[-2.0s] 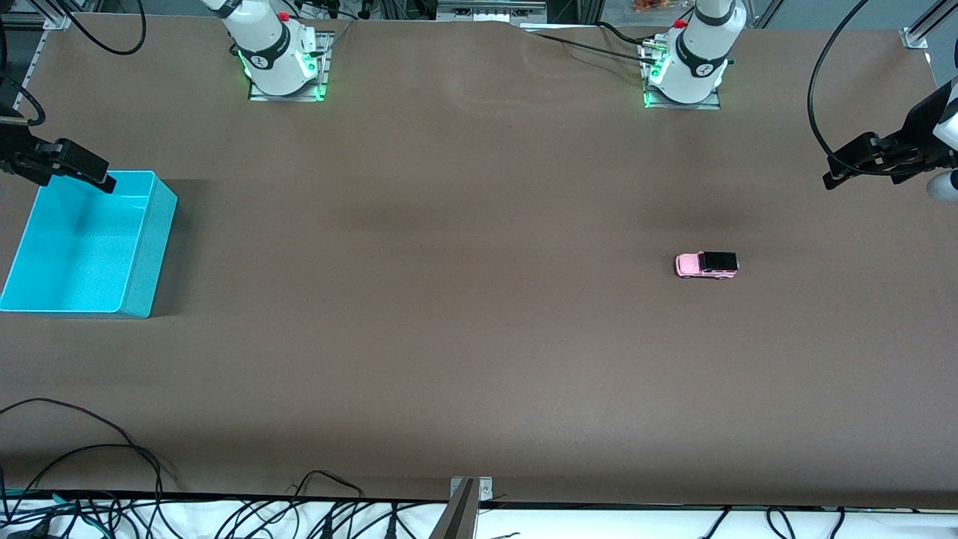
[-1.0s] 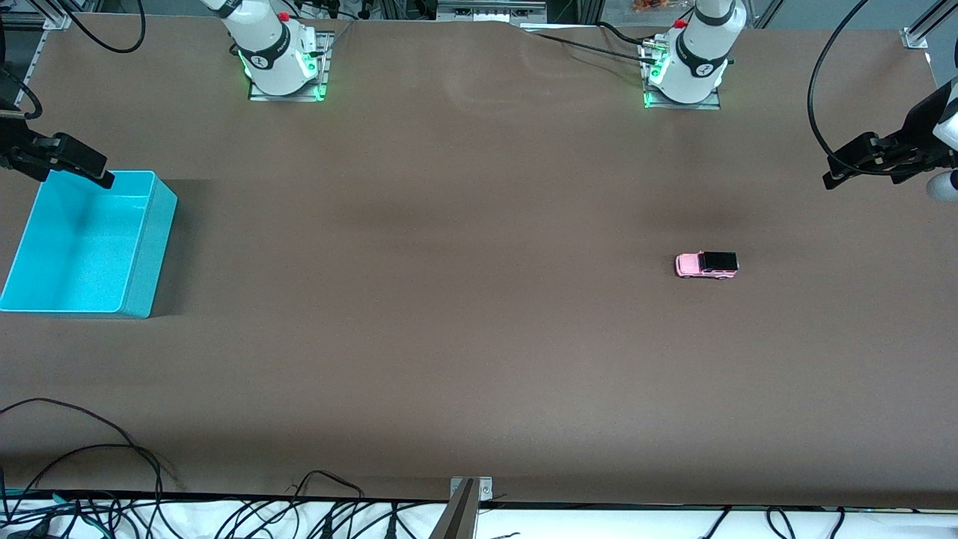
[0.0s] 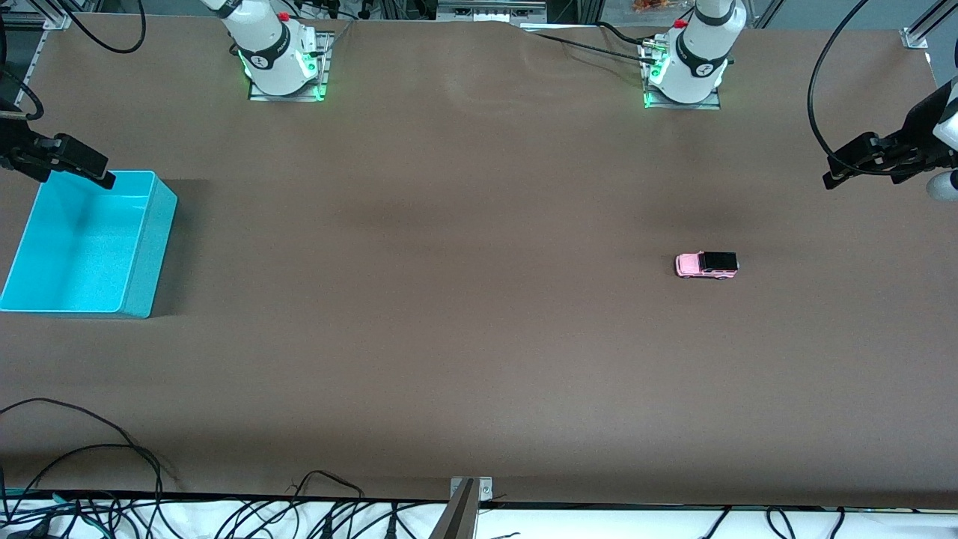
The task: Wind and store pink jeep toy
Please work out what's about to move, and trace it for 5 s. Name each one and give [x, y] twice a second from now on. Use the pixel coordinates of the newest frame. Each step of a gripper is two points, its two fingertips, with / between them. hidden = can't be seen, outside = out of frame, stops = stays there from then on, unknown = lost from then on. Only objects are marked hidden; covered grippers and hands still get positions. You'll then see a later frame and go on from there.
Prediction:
robot's left gripper: [829, 182]/[889, 177] [829, 182]/[889, 177] [829, 182]/[889, 177] [829, 182]/[889, 177] [829, 182]/[890, 177] [828, 181]/[889, 176] [829, 181]/[890, 176] [824, 180]/[885, 176] [806, 192]/[863, 188] [785, 209]/[838, 205] [776, 224]/[826, 219]

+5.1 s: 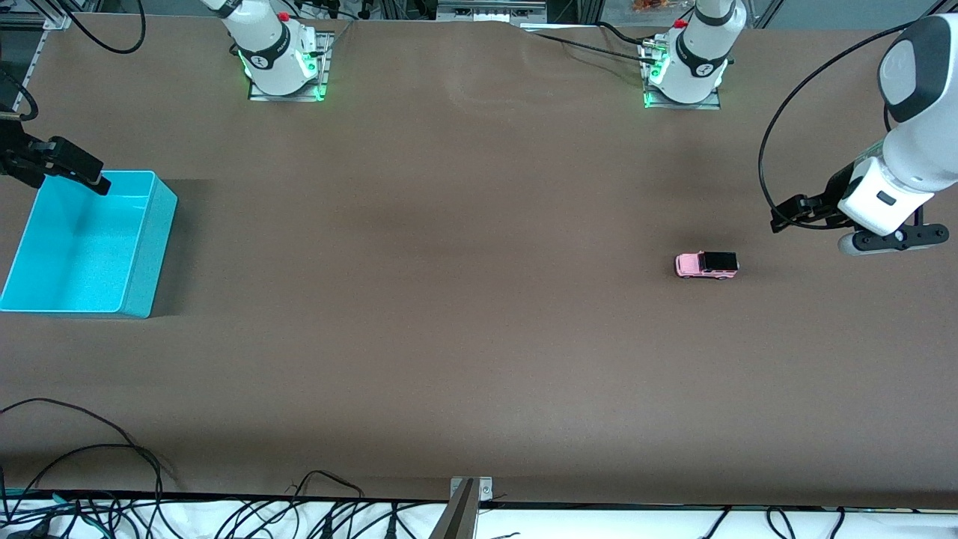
robot's left gripper: [774, 227]/[824, 222] [758, 251]/[804, 246] [733, 259]/[775, 255] [717, 262]/[757, 258] [709, 251]/[748, 263] [711, 239]/[740, 267] [713, 246]/[730, 282] [715, 252]/[725, 288] [716, 263]/[721, 282] [725, 254]/[728, 275] [720, 242]/[724, 262]

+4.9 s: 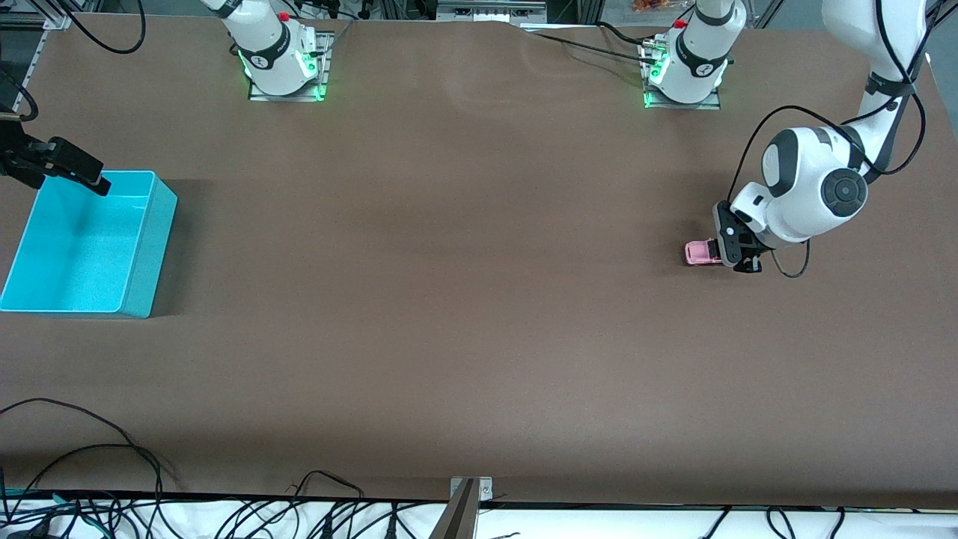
pink toy jeep with black roof: [717, 252] [693, 259] [693, 259] [700, 259] [727, 259] [757, 258] [765, 256] [773, 254] [781, 252] [745, 252] [676, 254]
robot's left gripper: [722, 241]/[726, 261] [700, 247]/[704, 267] [699, 248]/[703, 267] [706, 248]/[710, 268] [733, 249]/[737, 268] [764, 247]/[768, 266] [792, 241]/[797, 260] [793, 241]/[798, 260] [788, 229]/[795, 264] stops

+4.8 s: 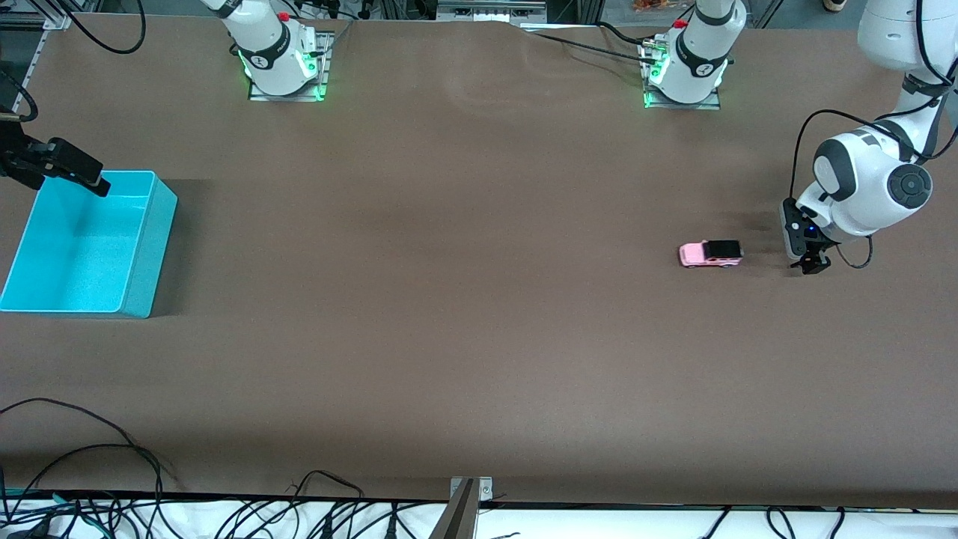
pink toy jeep with black roof: [711, 253] [620, 256] [491, 257] [363, 259] [240, 259] [195, 259] stops
robot's left gripper: [788, 229]/[795, 265] [789, 230]/[796, 265] [803, 234]/[813, 270] [816, 238]/[829, 275] [826, 236]/[841, 273] [826, 235]/[842, 273] [837, 233]/[857, 272] [862, 221]/[892, 263] [849, 205]/[889, 246] [810, 181]/[861, 214] [808, 165]/[868, 181]
robot's right gripper: [44, 184]/[104, 190] [48, 186]/[107, 192] [53, 188]/[112, 193] [64, 173]/[121, 181] [85, 163]/[142, 173] [97, 174]/[152, 186] [119, 194]/[161, 225] [151, 226]/[178, 264] [191, 234]/[203, 271] [191, 236]/[188, 273] [200, 239]/[194, 273]

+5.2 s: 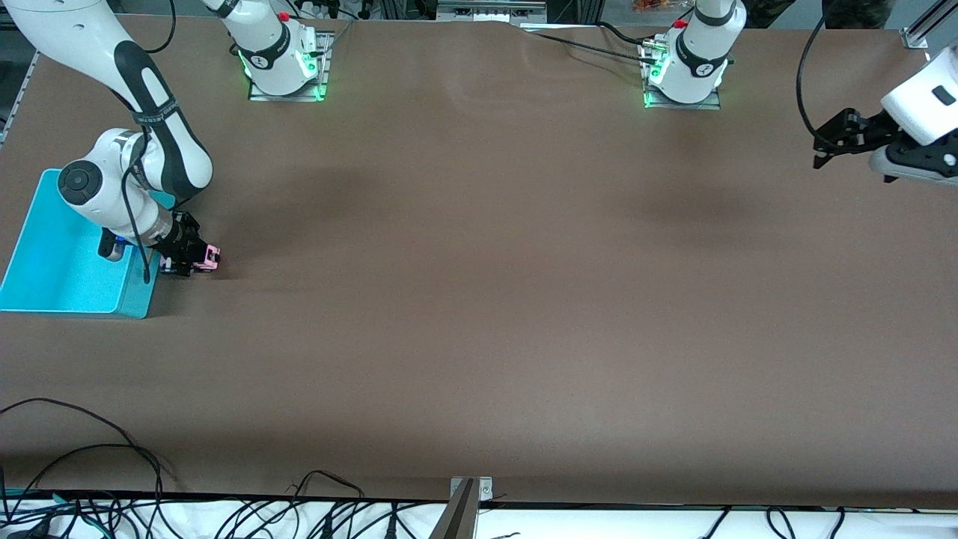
pink toy jeep with black roof: [190, 258] [184, 262] [155, 258] [127, 253] [104, 250] stops
robot's left gripper: [819, 163]/[882, 176] [856, 151]/[928, 160] [805, 168]/[869, 164] [833, 179]/[892, 172] [833, 179]/[891, 172] [830, 175]/[888, 169] [821, 171]/[886, 165] [828, 172]/[893, 164] [826, 171]/[888, 165] [823, 169]/[882, 163] [820, 164]/[879, 159]
robot's right gripper: [201, 244]/[195, 271] [195, 252]/[190, 273] [174, 247]/[172, 271] [100, 231]/[98, 255] [117, 238]/[115, 261] [113, 236]/[109, 269] [97, 231]/[98, 273] [68, 208]/[90, 251] [57, 195]/[90, 234] [60, 211]/[101, 239] [84, 165]/[140, 171]

